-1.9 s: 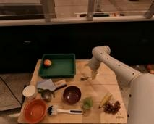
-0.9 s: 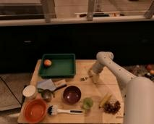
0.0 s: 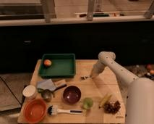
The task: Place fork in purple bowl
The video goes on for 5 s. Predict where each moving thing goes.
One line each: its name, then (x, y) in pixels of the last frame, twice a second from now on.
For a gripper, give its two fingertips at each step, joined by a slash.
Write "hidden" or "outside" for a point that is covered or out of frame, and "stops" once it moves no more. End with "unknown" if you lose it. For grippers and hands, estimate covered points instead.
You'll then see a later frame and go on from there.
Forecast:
silver fork: (90, 77) (90, 77) (88, 75) (86, 73) (84, 73) (81, 74) (78, 75) (77, 77) (76, 79) (75, 82) (74, 84)
robot's right gripper: (92, 77)/(92, 77) (93, 77)/(92, 77) (91, 73)/(91, 73) (90, 72)/(89, 71) (88, 72)/(87, 71) (82, 74)/(81, 73) (79, 74)/(78, 73) (78, 75)/(77, 74) (77, 77)/(76, 77) (76, 80)/(75, 80) (75, 83)/(74, 82)

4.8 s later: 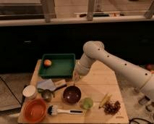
silver fork: (75, 83) (74, 86) (74, 88) (75, 89) (76, 90) stops
robot's right gripper: (75, 82)/(74, 81) (77, 86)/(71, 82) (80, 90)/(67, 79) (80, 91)/(68, 78) stops

